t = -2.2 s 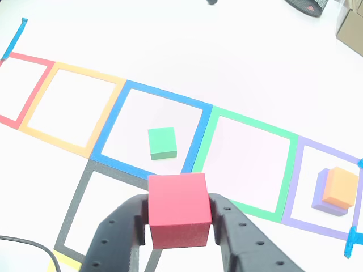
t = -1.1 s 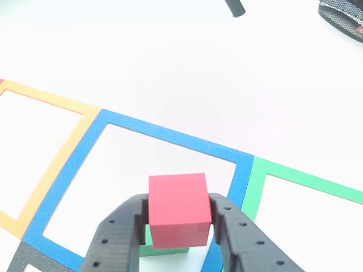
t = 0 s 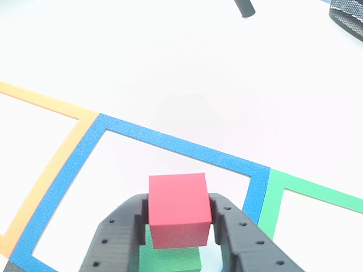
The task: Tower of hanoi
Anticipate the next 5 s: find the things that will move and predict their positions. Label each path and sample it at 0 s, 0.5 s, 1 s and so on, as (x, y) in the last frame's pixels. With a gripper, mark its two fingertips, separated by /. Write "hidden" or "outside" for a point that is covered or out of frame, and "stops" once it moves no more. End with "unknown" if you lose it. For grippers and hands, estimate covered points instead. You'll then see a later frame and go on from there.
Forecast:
red cube: (179, 211) (179, 211) (179, 211) (179, 211) hidden hidden (95, 178) (52, 198) (10, 201) hidden hidden
orange block: hidden hidden hidden hidden hidden hidden (307, 188) (227, 158) (170, 155) (137, 215) (106, 246)
black two-finger gripper: (143, 199)/(214, 198) (130, 199)/(214, 198) (118, 199)/(214, 198) (105, 199)/(213, 198) (129, 199)/(213, 198) (155, 199)/(213, 198) (177, 201)/(213, 198) (165, 200)/(213, 198) (113, 203)/(213, 198) (28, 214)/(213, 198) (5, 225)/(213, 198)

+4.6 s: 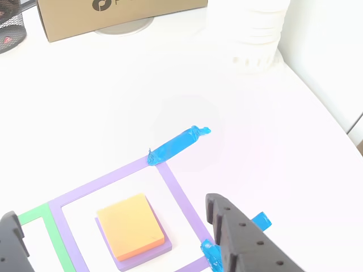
orange block: (130, 227) (100, 250) (79, 254) (89, 243) (111, 235) (118, 231) (125, 228) (138, 225) (151, 223) (161, 225) (161, 225)
black two-finger gripper: (11, 216)/(213, 198) (4, 227)/(213, 198) (0, 233)/(213, 198) (0, 230)/(213, 198) (0, 224)/(213, 198) (14, 217)/(213, 198) (34, 210)/(213, 198) (56, 206)/(213, 198) (79, 201)/(213, 198) (98, 199)/(214, 198) (98, 199)/(214, 198)

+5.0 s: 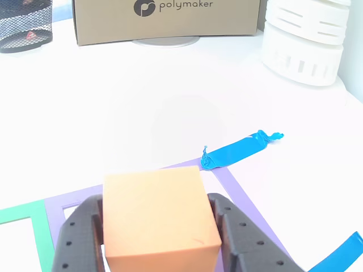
red cube: hidden hidden (38, 175) (22, 190) hidden hidden hidden hidden hidden hidden hidden
orange block: (161, 225) (161, 225) (161, 225) (161, 225) (161, 225) (161, 225) (161, 225) (161, 225) (161, 225) (158, 241) (153, 263)
black two-finger gripper: (98, 199)/(214, 198) (98, 199)/(214, 198) (98, 199)/(214, 198) (98, 199)/(214, 198) (98, 199)/(214, 198) (98, 199)/(214, 198) (98, 199)/(214, 198) (98, 199)/(214, 198) (98, 199)/(214, 198) (88, 200)/(213, 198) (95, 201)/(213, 198)

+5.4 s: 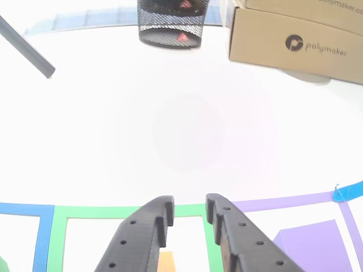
red cube: hidden hidden (99, 104) (99, 130) (98, 173) (107, 211) (121, 226) (129, 227) (138, 237) (148, 228) (170, 223)
orange block: (143, 271) (167, 207) (190, 142) (211, 147) (229, 198) (256, 244) (288, 267) (315, 267) (344, 271) (359, 271) (362, 271)
black two-finger gripper: (168, 200)/(213, 198) (170, 200)/(213, 198) (171, 200)/(213, 198) (135, 202)/(213, 198) (76, 206)/(213, 198) (40, 208)/(213, 198) (39, 208)/(213, 198) (38, 209)/(213, 198) (38, 209)/(213, 198) (40, 208)/(213, 198) (53, 206)/(213, 198)

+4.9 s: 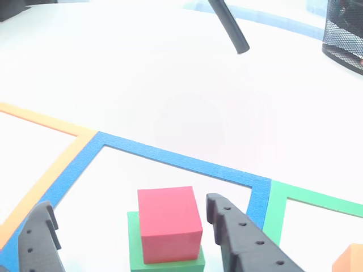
red cube: (170, 224) (173, 218) (176, 212) (178, 210) stops
orange block: (362, 271) (362, 271) (362, 271) hidden hidden hidden (239, 250) (170, 212) (111, 217) (54, 246) hidden
black two-finger gripper: (46, 206)/(213, 198) (81, 203)/(213, 198) (116, 200)/(214, 198) (133, 198)/(214, 198) (139, 199)/(215, 198) (142, 199)/(215, 198) stops

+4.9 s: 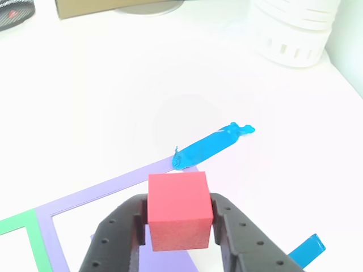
red cube: (179, 211) (179, 211) (179, 211) (179, 214) (180, 224) (197, 242) (254, 204) (293, 184) (331, 163) (362, 238) hidden
orange block: hidden (0, 271) hidden hidden hidden (21, 265) (116, 230) (170, 188) (225, 147) (265, 225) (289, 249)
black two-finger gripper: (142, 199)/(215, 198) (142, 199)/(215, 198) (142, 199)/(215, 198) (133, 199)/(214, 198) (124, 198)/(213, 198) (137, 199)/(213, 198) (170, 200)/(213, 198) (142, 200)/(213, 198) (115, 199)/(213, 198) (53, 205)/(213, 198) (40, 208)/(213, 198)

